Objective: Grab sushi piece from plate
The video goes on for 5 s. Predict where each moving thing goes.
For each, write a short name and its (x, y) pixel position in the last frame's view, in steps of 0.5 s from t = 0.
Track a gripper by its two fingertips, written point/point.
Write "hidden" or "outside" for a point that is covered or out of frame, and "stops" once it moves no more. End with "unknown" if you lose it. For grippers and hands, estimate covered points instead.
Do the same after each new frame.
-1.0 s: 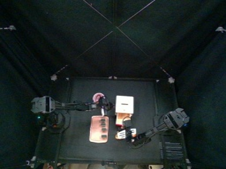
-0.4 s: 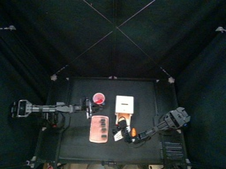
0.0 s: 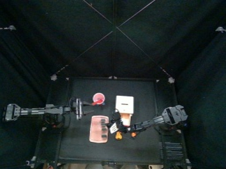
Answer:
robot's left gripper: (93, 105)/(93, 113) (91, 105)/(91, 113) (91, 104)/(91, 112) (91, 104)/(91, 112) (90, 105)/(91, 113) (89, 104)/(90, 111) (87, 103)/(88, 111) stops
robot's right gripper: (105, 125)/(109, 121) (101, 121)/(106, 118) (103, 113)/(109, 111) (102, 118)/(108, 114) (100, 120)/(106, 117) stops

